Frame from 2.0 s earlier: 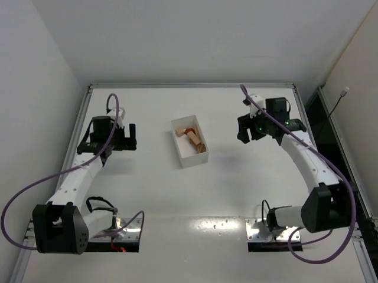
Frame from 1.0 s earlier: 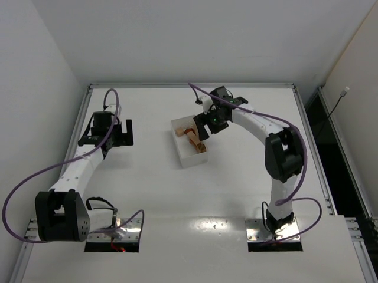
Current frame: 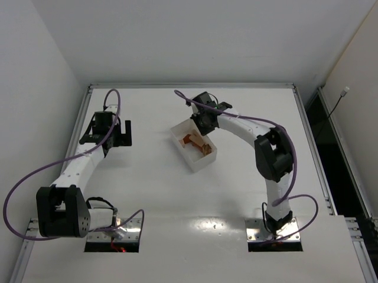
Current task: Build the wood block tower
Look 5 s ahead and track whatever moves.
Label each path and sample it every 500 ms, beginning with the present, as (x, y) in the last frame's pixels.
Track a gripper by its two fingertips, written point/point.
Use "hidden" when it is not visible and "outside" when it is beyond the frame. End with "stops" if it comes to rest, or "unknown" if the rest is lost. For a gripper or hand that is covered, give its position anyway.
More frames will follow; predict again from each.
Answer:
white perforated bin: (194, 145) (206, 141) (204, 132) (198, 138) (191, 132) (193, 131) (195, 134) (191, 127) (193, 129) (201, 118) (207, 108)
small wooden cube: (182, 143) (195, 141) hidden hidden hidden hidden hidden hidden (158, 163) stops
small wooden cube: (207, 149) hidden hidden (214, 149) (207, 140) (204, 139) (206, 144) hidden hidden hidden hidden
reddish-brown arch block: (188, 139) (201, 135) hidden hidden hidden hidden hidden hidden (175, 163) stops
light wooden plank: (198, 136) hidden hidden hidden hidden hidden hidden hidden hidden (187, 157) (187, 157)
light wooden plank: (197, 141) (207, 143) hidden hidden hidden hidden hidden hidden hidden (192, 170) (192, 170)
thick brown wooden block: (199, 146) (216, 149) hidden hidden hidden hidden hidden hidden hidden (184, 166) (184, 166)
robot's left gripper: (108, 140)/(129, 140) (102, 143)/(123, 141) (94, 142)/(116, 138) (91, 143)/(113, 139) (91, 143)/(113, 139) (92, 142)/(113, 138) (93, 140)/(115, 136) (93, 138)/(114, 134) (93, 138)/(114, 134) (93, 137)/(115, 133) (96, 138)/(118, 134)
robot's right gripper: (202, 133)/(202, 133) (214, 127)/(214, 127) (204, 127)/(204, 127) (193, 136)/(193, 136) (186, 128)/(186, 128) (187, 132)/(187, 132) (188, 133)/(188, 133) (183, 130)/(183, 130) (185, 128)/(185, 128) (194, 121)/(194, 121) (206, 96)/(206, 96)

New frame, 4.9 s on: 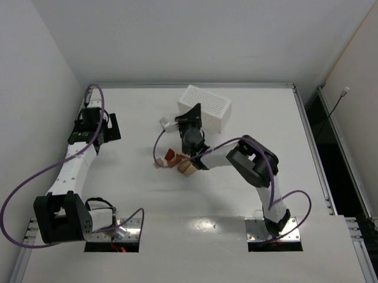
white perforated bin: (204, 108) (228, 102) (256, 109) (266, 109) (270, 108) (275, 107) stops
small wooden cube: hidden (190, 144) (190, 144) (190, 144) (190, 144) (190, 144) (190, 144) hidden (190, 144) (190, 144) (184, 150)
robot's left gripper: (95, 138)/(116, 134) (103, 133)/(125, 133) (112, 128)/(132, 128) (115, 125)/(135, 126) (116, 124)/(136, 125) (118, 126)/(138, 128) (151, 137)/(167, 147) (178, 146)/(187, 160) (194, 133)/(205, 144) (190, 140)/(195, 144) (190, 146)/(190, 147)
robot's right gripper: (200, 104)/(200, 104) (238, 80)/(238, 80) (266, 97)/(266, 97) (288, 99)/(288, 99) (285, 97)/(296, 97) (270, 106)/(288, 104) (255, 124)/(271, 114) (253, 139)/(269, 128) (255, 145)/(271, 135) stops

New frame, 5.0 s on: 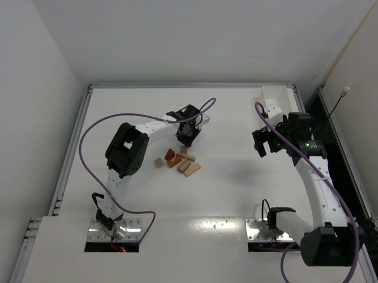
small wooden cube: (184, 150) (171, 163) (168, 166) stops
red triangular block: (169, 154) (163, 156) stops
reddish-brown arch block: (174, 161) (170, 169) stops
light wooden plank: (187, 157) (187, 157) (187, 157) (186, 157) (185, 156) (185, 157) (184, 155) (187, 153) (189, 151) stops
light wooden plank: (192, 170) (192, 170) (192, 170) (192, 170) (194, 171) (199, 173) stops
thick brown wooden block: (184, 166) (184, 167) (184, 167) (184, 167) (186, 169) (190, 179) stops
robot's left gripper: (190, 147)/(190, 147) (174, 162)/(175, 162) (175, 146)/(185, 152) (185, 155)/(192, 162) (187, 154)/(192, 160) (189, 158)/(189, 158) (186, 152)/(187, 152) (191, 148)/(192, 147) (191, 149)/(192, 149) (188, 146)/(195, 143) (165, 140)/(174, 139)
robot's right gripper: (255, 145)/(271, 136) (255, 145)/(271, 136) (254, 145)/(270, 136) (255, 146)/(271, 136) (255, 147)/(271, 137) (255, 147)/(271, 137) (253, 147)/(269, 138) (251, 147)/(267, 139) (252, 147)/(268, 140) (253, 147)/(269, 140) (249, 147)/(263, 141)

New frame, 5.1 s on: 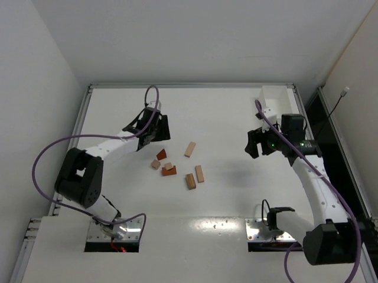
light wooden plank: (200, 174) (200, 174) (200, 174) (200, 174) (200, 173) (200, 172) (203, 170) (209, 167) (211, 166) (213, 166) (206, 158)
robot's left gripper: (160, 136)/(170, 135) (133, 129)/(152, 128) (113, 129)/(132, 125) (108, 135)/(127, 129) (105, 139)/(125, 134) (106, 140)/(126, 134) (109, 141)/(128, 135) (111, 141)/(130, 136) stops
robot's right gripper: (245, 149)/(258, 142) (223, 163)/(235, 156) (201, 168)/(212, 162) (199, 180)/(209, 174) (193, 177)/(203, 172) (193, 176)/(203, 172) (205, 171)/(210, 170) (207, 169)/(222, 165) (205, 168)/(219, 166) (210, 166)/(213, 166) (201, 155)/(204, 155)

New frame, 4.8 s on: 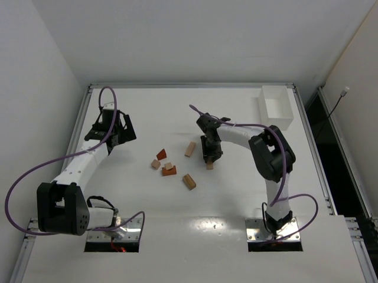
light wooden plank: (209, 162) (202, 153) (198, 149) (196, 149) stops
robot's left gripper: (113, 141)/(131, 136) (112, 141)/(131, 136) (113, 141)/(131, 135) (113, 141)/(132, 136) (115, 142)/(133, 136) (116, 143)/(134, 138) (129, 145)/(144, 142) (156, 140)/(174, 139) (179, 143)/(193, 139) (181, 137)/(198, 138) (184, 139)/(203, 142)
robot's right gripper: (207, 162)/(210, 161) (199, 151)/(202, 151) (196, 149)/(199, 149) (193, 150)/(196, 150) (191, 150)/(196, 150) (194, 149)/(199, 149) (201, 143)/(204, 142) (224, 136)/(239, 131) (250, 148)/(265, 145) (253, 152)/(269, 150) (253, 152)/(268, 150)

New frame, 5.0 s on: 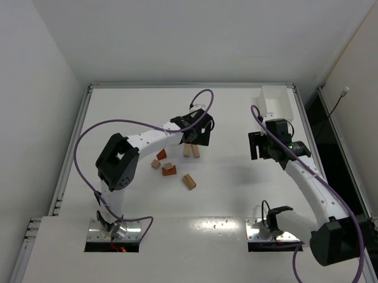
robot's left gripper: (184, 139)/(203, 142) (185, 146)/(204, 147) (185, 152)/(203, 153) (186, 153)/(202, 154) (186, 150)/(197, 150) (188, 149)/(196, 149) (186, 148)/(197, 148) (184, 147)/(200, 147) (185, 136)/(204, 137) (155, 129)/(175, 131) (148, 158)/(160, 160)
robot's right gripper: (253, 152)/(268, 150) (252, 152)/(268, 150) (252, 152)/(267, 150) (251, 152)/(267, 150) (251, 153)/(266, 150) (250, 153)/(265, 151) (250, 154)/(265, 152) (250, 154)/(265, 152) (246, 154)/(266, 152) (229, 155)/(243, 145) (216, 150)/(228, 137)

